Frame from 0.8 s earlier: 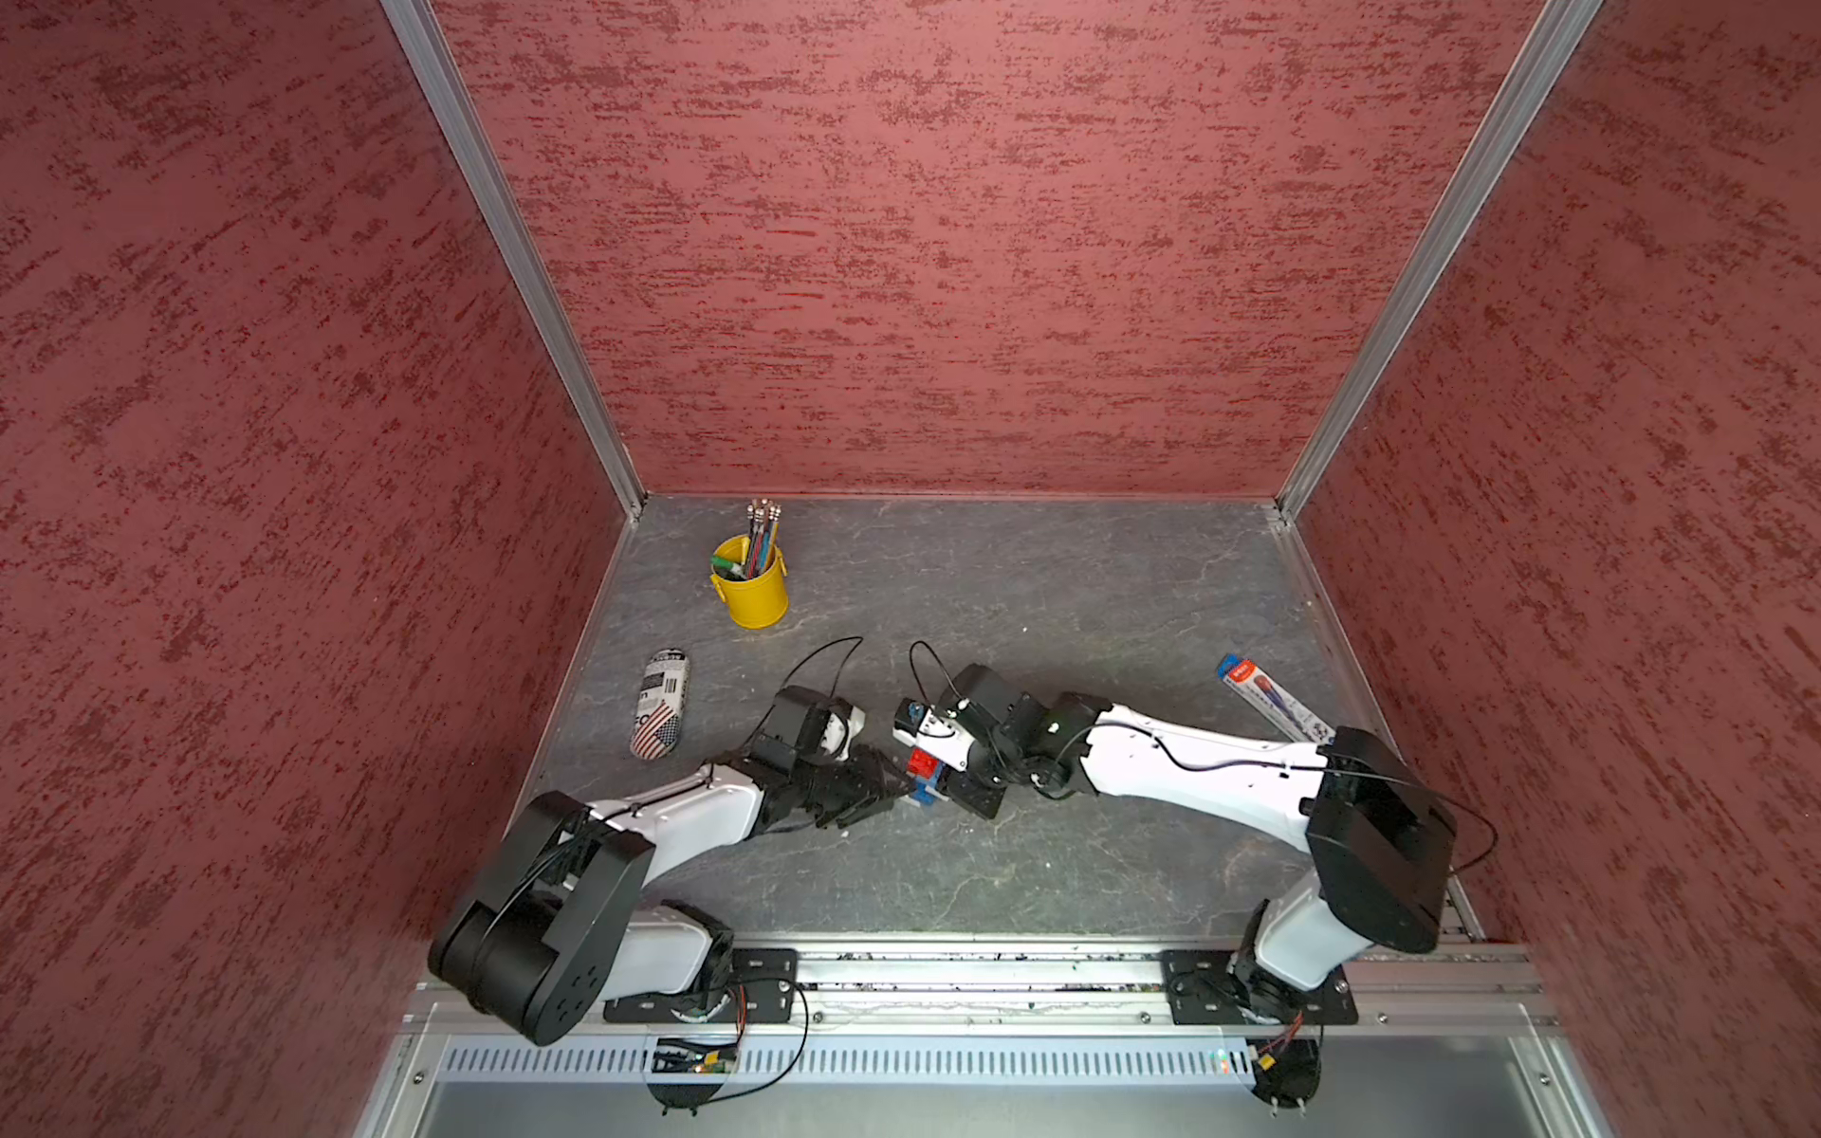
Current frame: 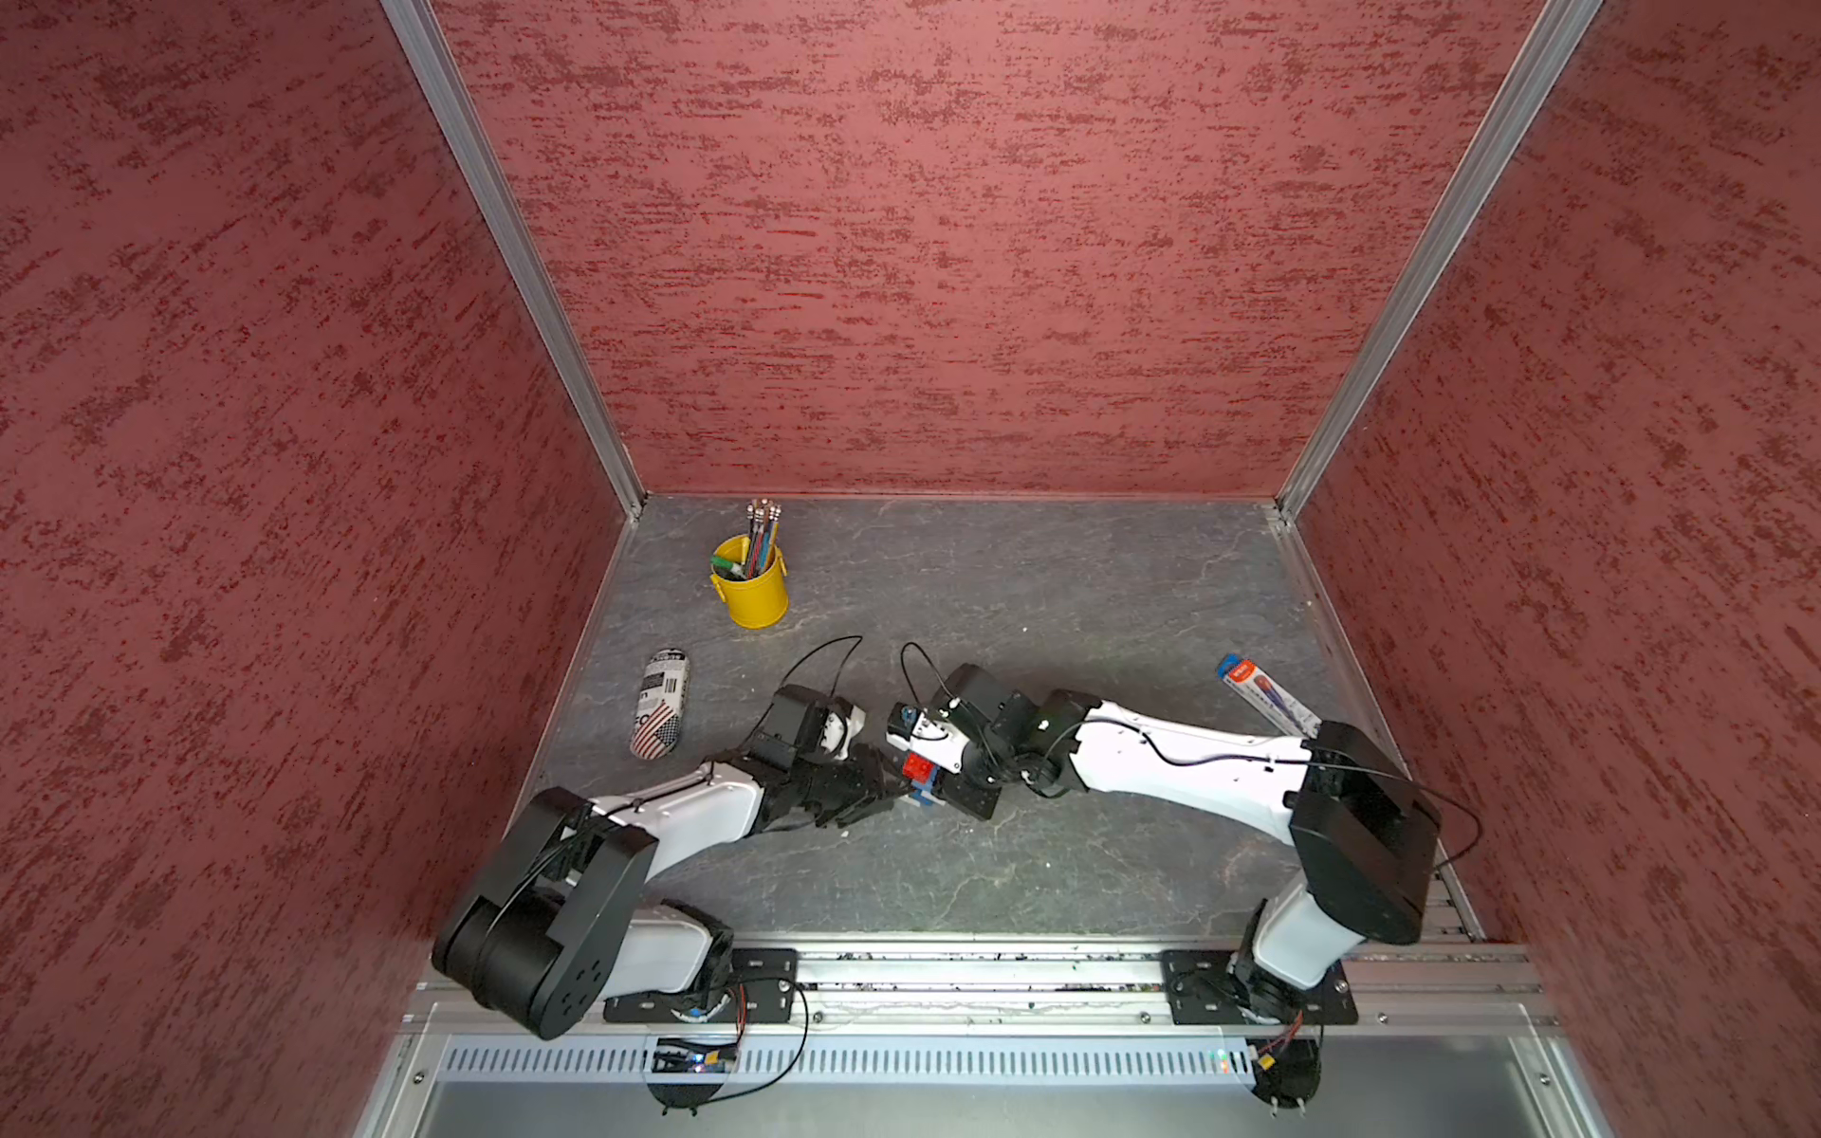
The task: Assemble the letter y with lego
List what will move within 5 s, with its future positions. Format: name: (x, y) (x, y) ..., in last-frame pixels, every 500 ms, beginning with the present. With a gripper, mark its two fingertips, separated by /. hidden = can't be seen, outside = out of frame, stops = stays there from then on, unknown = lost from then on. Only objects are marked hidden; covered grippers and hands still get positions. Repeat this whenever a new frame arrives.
red, blue and white lego assembly: (919, 780) (913, 780) (910, 780) (910, 780) (910, 780) (913, 777) (923, 767) (937, 747) stops
robot's left gripper: (890, 801)/(911, 787) (889, 800)/(910, 786) (889, 800)/(910, 786) (889, 800)/(910, 786) (878, 802)/(901, 785) (854, 799)/(881, 776) stops
robot's right gripper: (936, 795)/(945, 774) (933, 794)/(942, 773) (932, 793)/(941, 772) (932, 794)/(940, 772) (928, 793)/(936, 772) (928, 794)/(937, 772) (931, 773)/(942, 755) (949, 747)/(959, 738) stops

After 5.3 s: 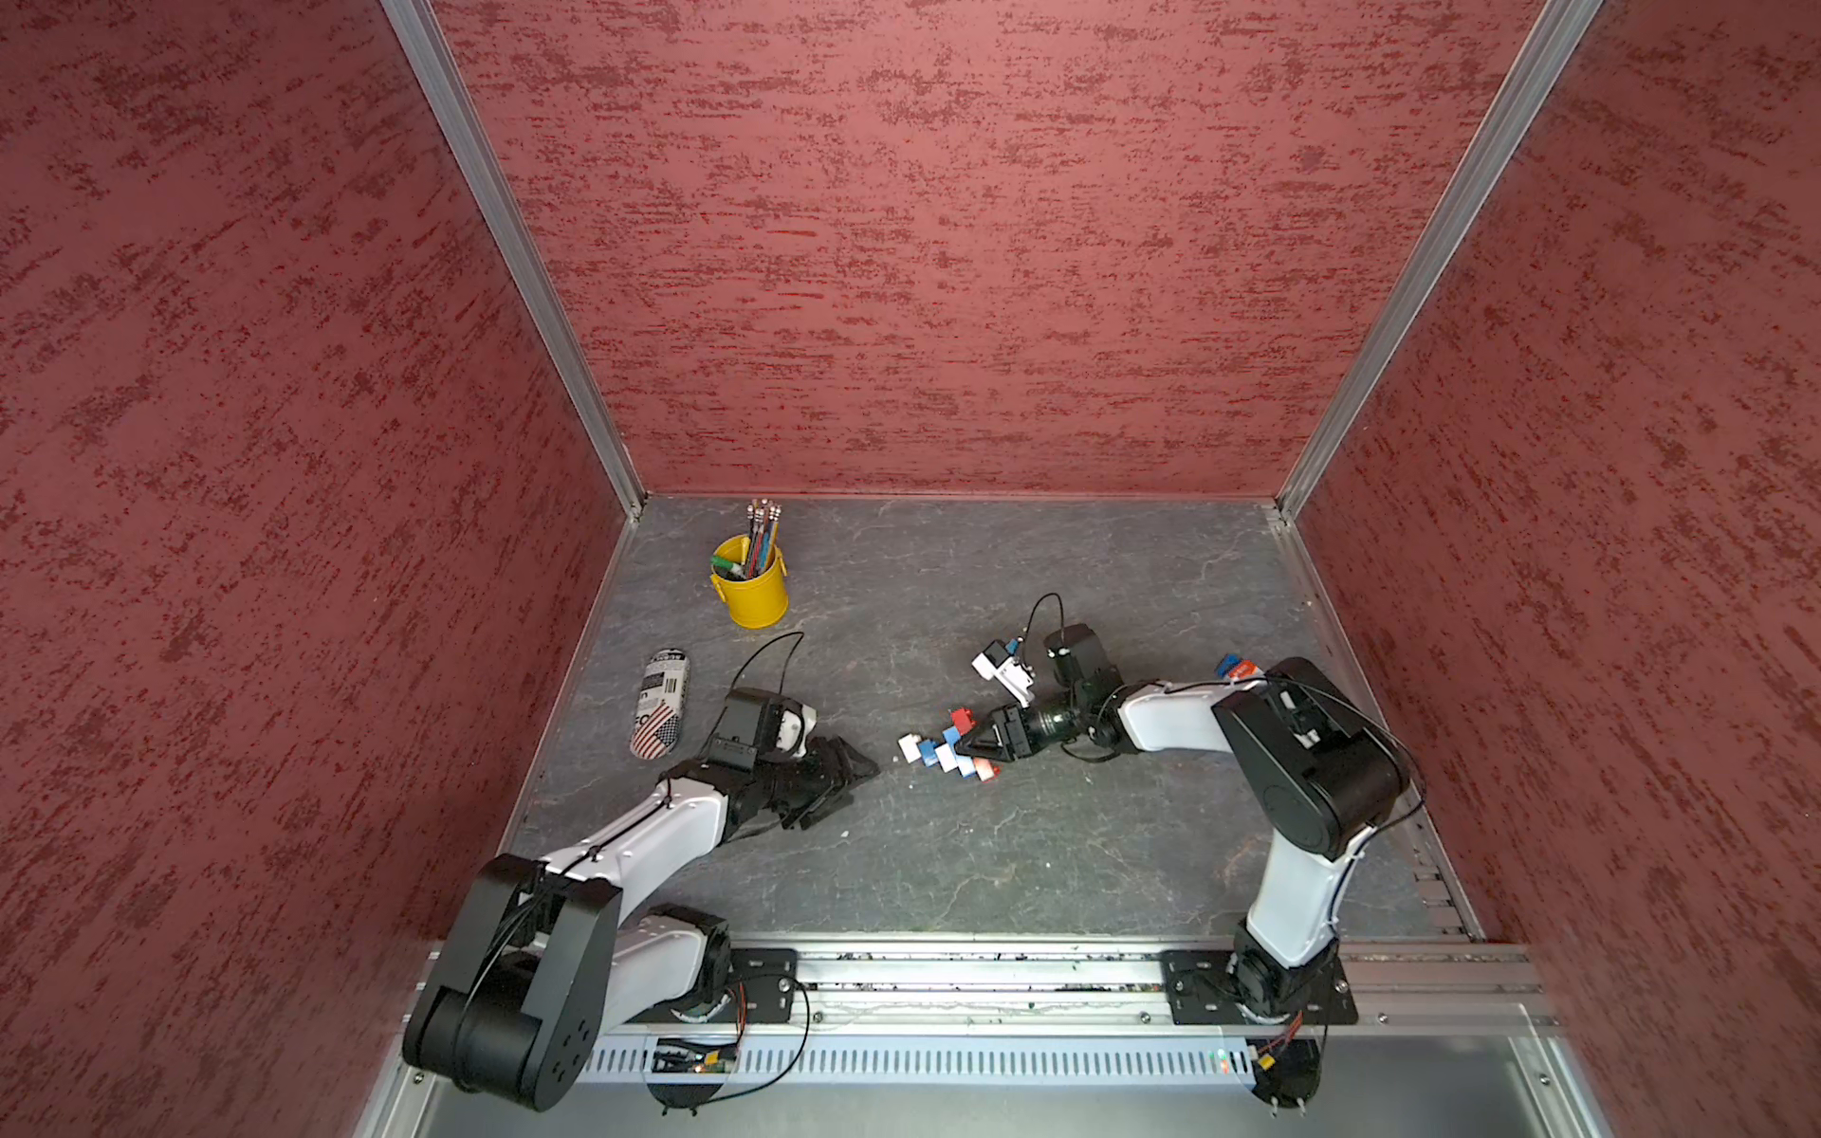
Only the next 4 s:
red, blue and white lego assembly: (950, 748) (950, 751) (950, 751) (942, 743) (933, 737) (925, 731) stops
robot's left gripper: (851, 795)/(877, 770) (850, 797)/(877, 772) (856, 780)/(884, 757) (856, 782)/(884, 759) (852, 787)/(879, 763) (849, 791)/(877, 767) (821, 737)/(867, 699) (727, 651)/(789, 627) (697, 650)/(763, 637)
robot's right gripper: (957, 746)/(969, 741) (976, 730)/(993, 725) (1004, 773)/(1016, 772) (985, 770)/(996, 769) (973, 729)/(984, 727) (961, 711)/(973, 710) (994, 667)/(1030, 662) (1131, 603)/(1201, 616) (1189, 638)/(1262, 656)

